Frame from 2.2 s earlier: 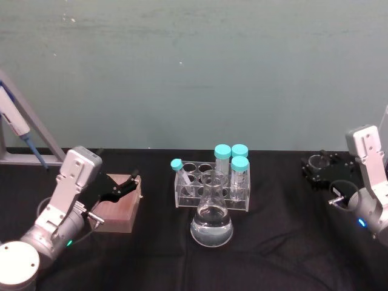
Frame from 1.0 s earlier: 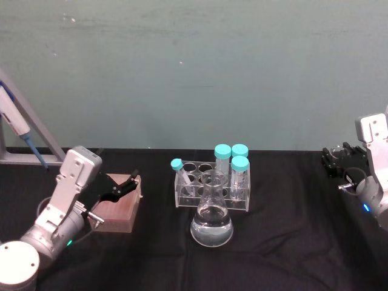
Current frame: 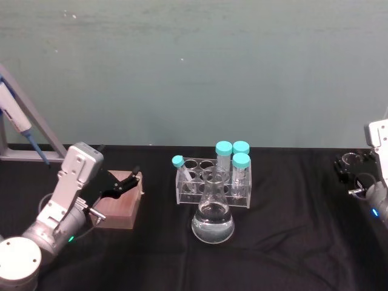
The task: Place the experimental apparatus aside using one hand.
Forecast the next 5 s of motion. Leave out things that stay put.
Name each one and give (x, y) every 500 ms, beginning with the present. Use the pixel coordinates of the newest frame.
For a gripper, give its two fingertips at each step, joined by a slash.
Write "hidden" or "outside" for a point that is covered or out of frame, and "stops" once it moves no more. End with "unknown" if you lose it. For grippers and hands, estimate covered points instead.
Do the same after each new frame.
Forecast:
small glass beaker: (349, 167) (352, 172) (353, 173) (353, 174) (352, 174) (352, 174) (352, 175) (352, 178) stops
robot's right gripper: (342, 160)/(359, 156) (342, 165)/(360, 161) (344, 167)/(361, 163) (343, 167)/(361, 163) (343, 167)/(360, 163) (343, 167)/(360, 163) (343, 167)/(360, 163) (339, 168)/(364, 162) (335, 169)/(369, 161) (335, 169)/(369, 161) (331, 157)/(366, 148)

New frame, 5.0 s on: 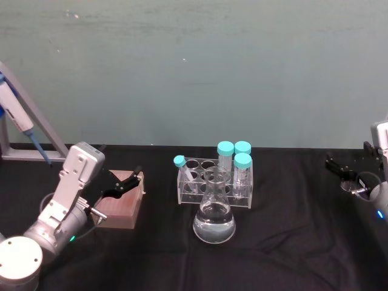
robot's right gripper: (331, 157)/(366, 148) (319, 157)/(353, 144) (304, 166)/(336, 148) (282, 185)/(311, 164) (267, 199)/(292, 175) (257, 201)/(279, 176) (247, 201)/(268, 174) (238, 199)/(258, 171) (231, 201)/(249, 172) (226, 199)/(244, 170) (217, 200)/(235, 170)

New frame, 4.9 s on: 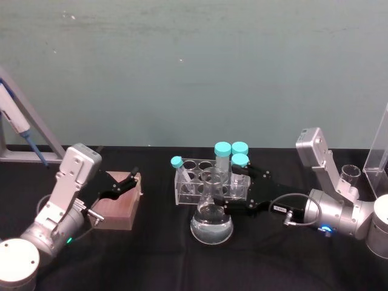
conical flask with clear liquid: (212, 209) (212, 209) (212, 210) (212, 211) (213, 210) (214, 210) (214, 210) (214, 210) (216, 209) (222, 205) (233, 202)
robot's right gripper: (219, 199)/(236, 170) (213, 199)/(230, 171) (208, 199)/(225, 171) (205, 199)/(221, 171) (200, 200)/(216, 172) (200, 200)/(217, 172) (200, 199)/(217, 172) (203, 194)/(213, 176) (204, 191)/(212, 179) (209, 190)/(216, 178) (223, 185)/(231, 173)

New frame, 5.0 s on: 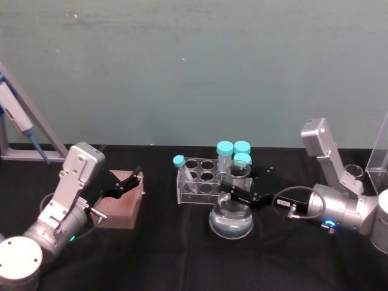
conical flask with clear liquid: (233, 202) (264, 189) (299, 184) (320, 184) (336, 184) (346, 184) (352, 187) (355, 188) stops
robot's right gripper: (223, 185)/(231, 173) (254, 171)/(264, 160) (291, 164)/(303, 155) (314, 164)/(327, 156) (331, 163)/(345, 156) (342, 163)/(357, 156) (348, 166)/(363, 159) (351, 168)/(365, 162) stops

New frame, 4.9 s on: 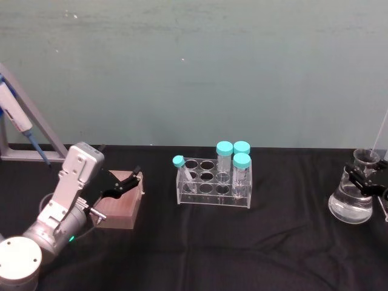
robot's right gripper: (350, 167)/(365, 162) (350, 167)/(365, 162) (344, 170)/(371, 159) (342, 171)/(374, 159) (344, 170)/(377, 158) (350, 168)/(384, 155) (353, 162)/outside (341, 161)/(376, 143) (328, 183)/(360, 160) (341, 217)/(373, 196) (349, 227)/(382, 208)

